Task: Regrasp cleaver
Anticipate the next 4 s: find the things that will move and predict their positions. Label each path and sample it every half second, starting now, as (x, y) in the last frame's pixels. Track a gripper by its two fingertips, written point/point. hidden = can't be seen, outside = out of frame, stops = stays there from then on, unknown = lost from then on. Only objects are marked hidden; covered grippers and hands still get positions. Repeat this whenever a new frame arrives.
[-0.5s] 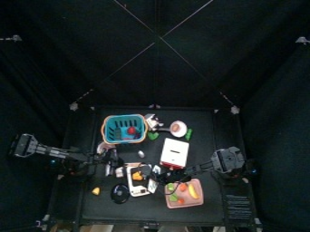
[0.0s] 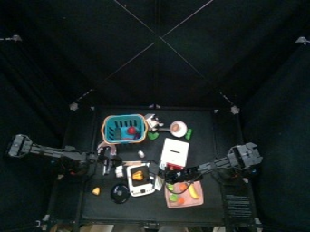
cleaver: (135, 163) (136, 161) (137, 159) (139, 156) (140, 155) (140, 157) (142, 159) (138, 161) (138, 168)
robot's left gripper: (126, 162)/(125, 168) (126, 160)/(125, 166) (127, 156)/(126, 163) (127, 152)/(127, 159) (127, 153)/(126, 160) (126, 154)/(125, 161) (128, 157)/(128, 164) (126, 160)/(126, 166) (128, 167)/(128, 174)
robot's right gripper: (146, 182)/(148, 171) (152, 176)/(154, 165) (157, 173)/(160, 162) (158, 173)/(161, 162) (162, 171)/(165, 161) (167, 166)/(171, 157) (167, 166)/(171, 157) (167, 167)/(170, 157) (160, 172)/(162, 160)

